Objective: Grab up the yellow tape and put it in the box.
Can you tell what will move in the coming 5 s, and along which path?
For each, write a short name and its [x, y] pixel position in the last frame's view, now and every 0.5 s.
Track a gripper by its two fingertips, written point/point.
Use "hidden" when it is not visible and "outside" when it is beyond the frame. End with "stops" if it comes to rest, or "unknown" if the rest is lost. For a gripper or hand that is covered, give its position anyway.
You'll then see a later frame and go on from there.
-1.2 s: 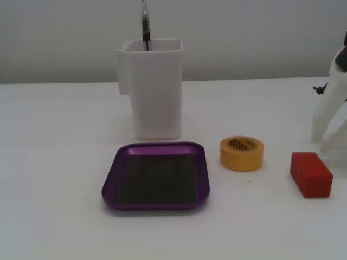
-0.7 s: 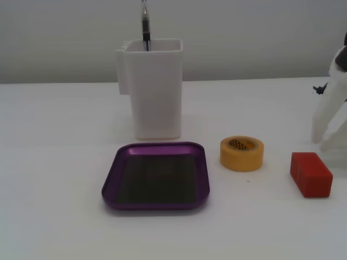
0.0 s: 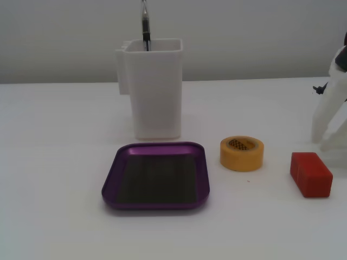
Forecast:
yellow tape roll: [242, 153] [242, 153] [242, 153] [242, 153] [243, 153] [238, 142] [197, 103] [166, 118] [162, 131] [171, 134] [173, 148]
white robot gripper: [316, 142]/[322, 149] [282, 113]/[290, 123] [266, 79]/[287, 95] [254, 123]/[284, 128] [249, 150]/[280, 150] [246, 141]/[265, 145] [207, 102]/[221, 112] [177, 116]/[191, 127] [171, 129]/[184, 138] [180, 131]/[194, 140] [180, 135]/[206, 141]

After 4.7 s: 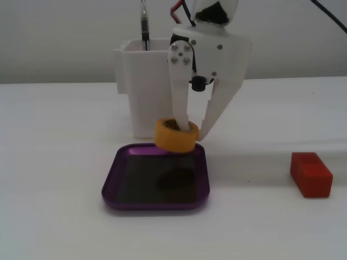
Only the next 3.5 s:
yellow tape roll: [176, 135] [170, 157] stops
white robot gripper: [185, 132]/[199, 140] [177, 137]/[210, 141] outside outside [293, 126]/[320, 144] [301, 131]/[321, 145] [308, 136]/[321, 147] [315, 141]/[322, 148]

